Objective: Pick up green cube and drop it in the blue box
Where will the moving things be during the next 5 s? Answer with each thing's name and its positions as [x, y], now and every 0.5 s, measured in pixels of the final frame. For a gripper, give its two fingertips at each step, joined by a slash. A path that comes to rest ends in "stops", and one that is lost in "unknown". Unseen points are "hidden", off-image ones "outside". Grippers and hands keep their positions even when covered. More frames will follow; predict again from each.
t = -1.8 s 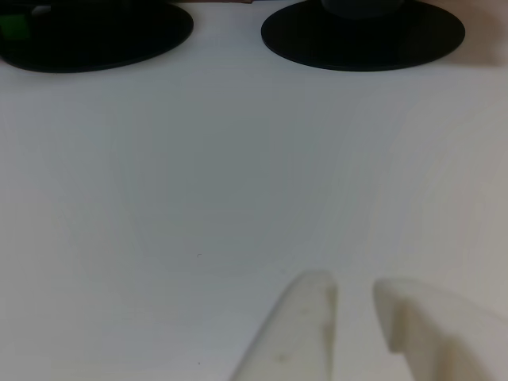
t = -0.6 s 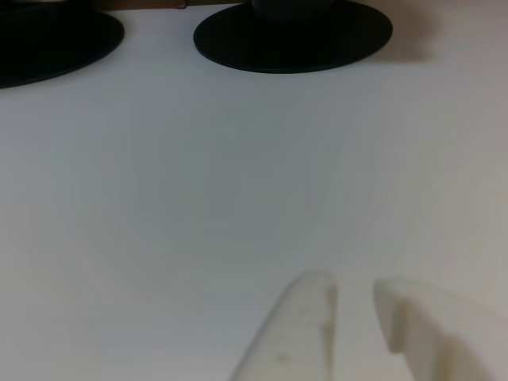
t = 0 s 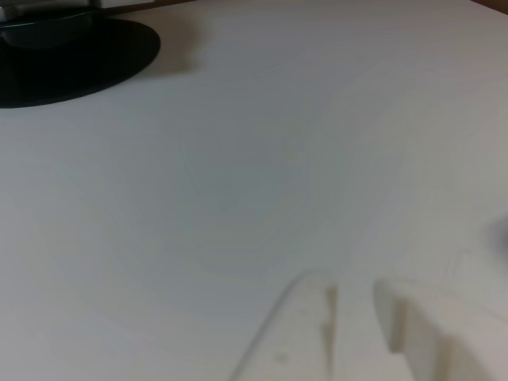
green cube: hidden hidden hidden hidden hidden [317, 327] [316, 333] [319, 346] [338, 367] [353, 349] [363, 273]

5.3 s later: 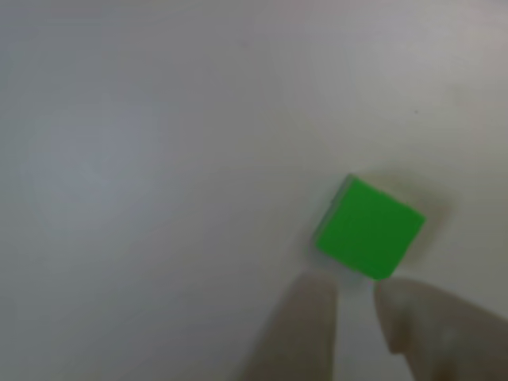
green cube: [368, 227] [392, 211] [401, 204] [402, 204] [381, 188] [365, 172] [406, 214] [435, 262] [436, 269] [450, 290] [469, 318]
white robot gripper: [321, 274]/[384, 283] [321, 274]/[384, 283] [321, 274]/[431, 284] [321, 274]/[506, 286] stops

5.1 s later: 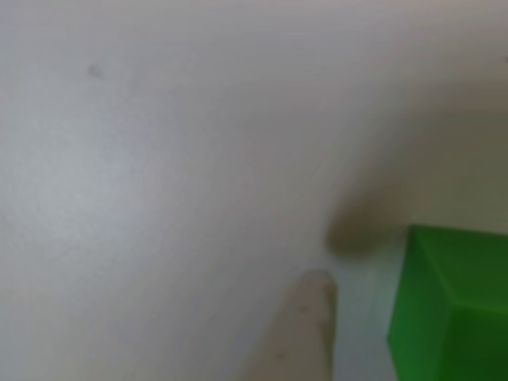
green cube: [473, 324] [473, 324] [486, 314] [486, 314] [425, 311] stops
white robot gripper: [321, 274]/[506, 286] [321, 274]/[506, 286] [321, 274]/[506, 286] [321, 274]/[506, 286] [320, 274]/[500, 276] stops

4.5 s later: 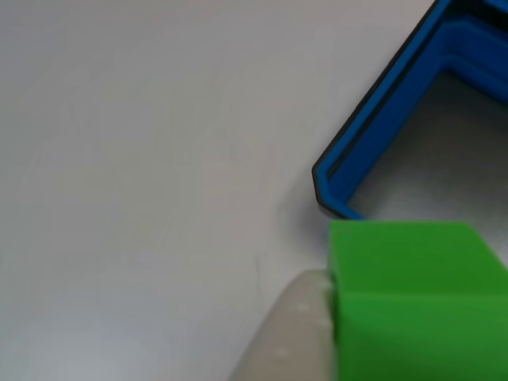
green cube: [424, 311] [424, 311] [424, 311] [419, 299] [406, 267] [396, 242] [396, 242] [384, 234] [334, 185] [316, 103] [330, 164]

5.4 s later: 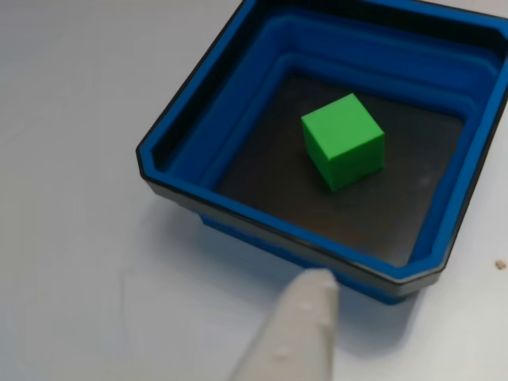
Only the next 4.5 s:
green cube: [343, 142] [382, 113] [421, 231] hidden hidden hidden hidden hidden hidden hidden
white robot gripper: [321, 274]/[506, 278] [321, 274]/[506, 278] [321, 274]/[506, 278] [321, 274]/[506, 278] [321, 274]/[506, 278] [321, 274]/[506, 278] [321, 274]/[506, 277] [321, 274]/[482, 276] [321, 274]/[386, 283] [321, 274]/[384, 283]

